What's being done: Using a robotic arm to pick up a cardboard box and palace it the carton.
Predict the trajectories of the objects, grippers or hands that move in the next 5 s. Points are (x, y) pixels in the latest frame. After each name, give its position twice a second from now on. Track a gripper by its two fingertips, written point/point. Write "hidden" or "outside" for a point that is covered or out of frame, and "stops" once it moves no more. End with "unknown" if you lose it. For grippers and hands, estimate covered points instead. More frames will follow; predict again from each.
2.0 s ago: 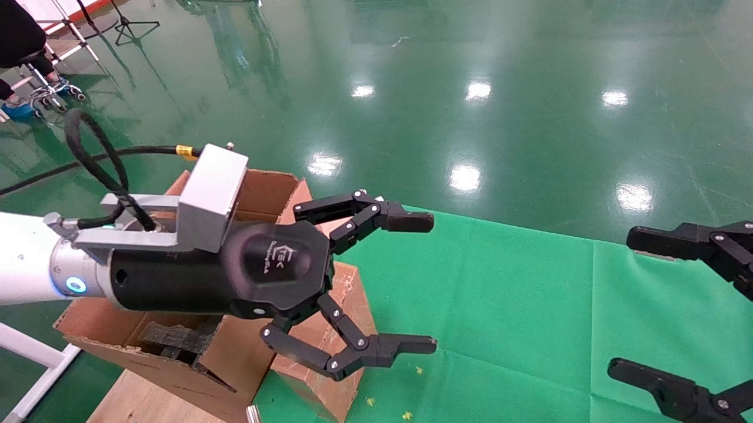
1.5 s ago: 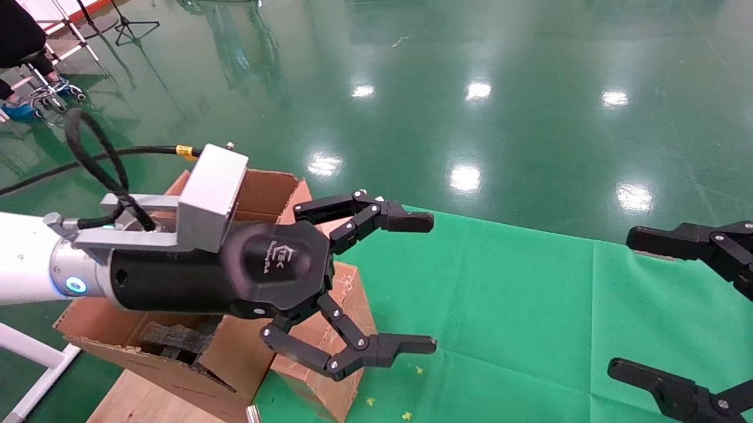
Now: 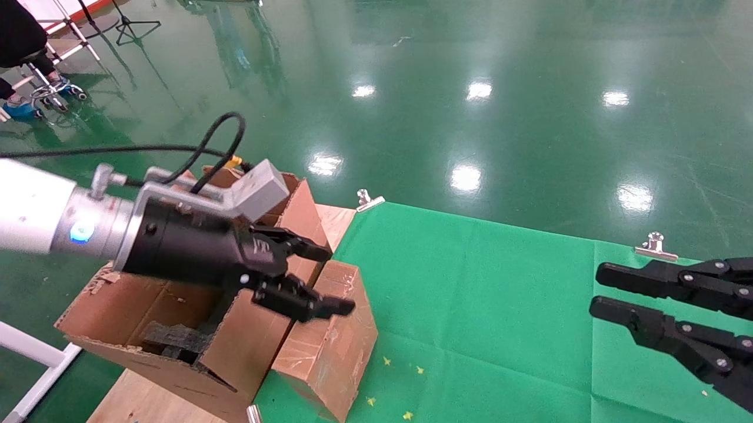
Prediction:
small taped cardboard box: (326, 340) (326, 340) (326, 340) (326, 340) (326, 340) (338, 318) (303, 209) (209, 129) (155, 203) (147, 251) (160, 266)
robot's left gripper: (350, 310)/(334, 265) (346, 325)/(321, 289) (336, 348)/(310, 312) (336, 350)/(311, 315) (336, 346)/(317, 321) (338, 325)/(329, 314) (296, 153)/(292, 151) (158, 133)/(154, 132) (124, 203)/(120, 202) (133, 238)/(129, 237) (148, 259)/(144, 258)
robot's right gripper: (710, 346)/(714, 308) (708, 330)/(709, 321) (709, 329)/(709, 322) (709, 335)/(711, 316) (714, 360)/(722, 298) (733, 392)/(742, 282) (745, 409)/outside stops

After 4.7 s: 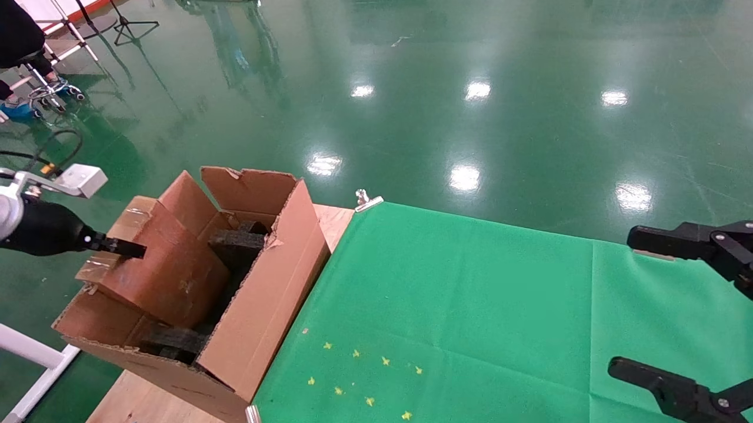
small taped cardboard box: (156, 263) (162, 269) (167, 274) (180, 283) (189, 291) (201, 300) (214, 309) stops
robot's left gripper: (139, 248)/(136, 247) (152, 262)/(149, 261) (161, 261)/(157, 259) (176, 274)/(173, 273) (187, 283)/(183, 282) (187, 285)/(177, 282) (195, 271)/(171, 265) (229, 188)/(201, 195) (236, 118)/(223, 144) (274, 125)/(260, 138) (326, 153)/(310, 143)

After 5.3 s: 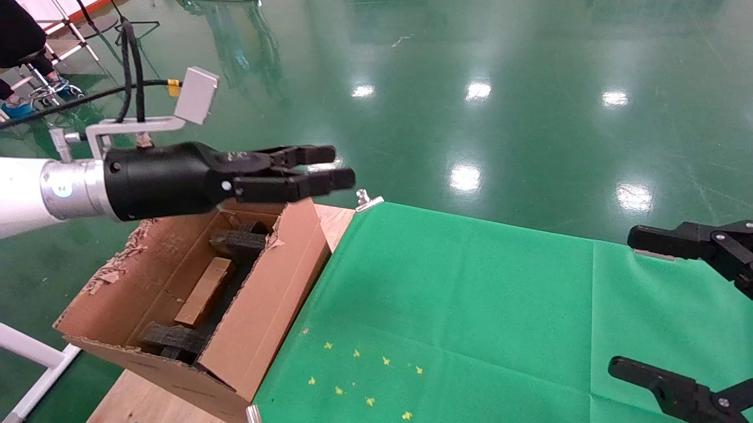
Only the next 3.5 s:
robot's left gripper: (356, 181)/(342, 153) (403, 260)/(397, 191) (432, 348)/(433, 240) (430, 340)/(431, 235) (429, 335)/(429, 232) stops

